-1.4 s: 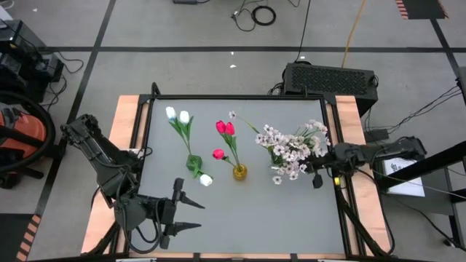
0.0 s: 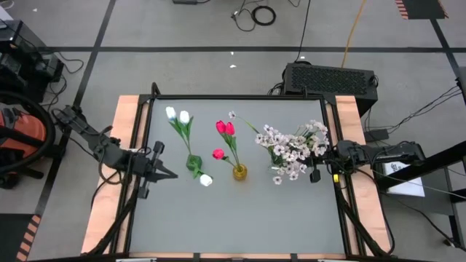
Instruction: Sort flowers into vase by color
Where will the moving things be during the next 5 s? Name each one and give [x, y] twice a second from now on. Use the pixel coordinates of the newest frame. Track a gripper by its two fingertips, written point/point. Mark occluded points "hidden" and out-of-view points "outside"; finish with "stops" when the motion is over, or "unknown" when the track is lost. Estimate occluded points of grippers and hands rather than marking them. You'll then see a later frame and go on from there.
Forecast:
robot's left gripper: [178, 177]/[178, 178] [173, 174]/[173, 175] [172, 173]/[172, 173] [174, 175]/[174, 175] [174, 173]/[174, 173] [181, 164]/[181, 164] [179, 159]/[179, 159] [180, 155]/[180, 155] stops

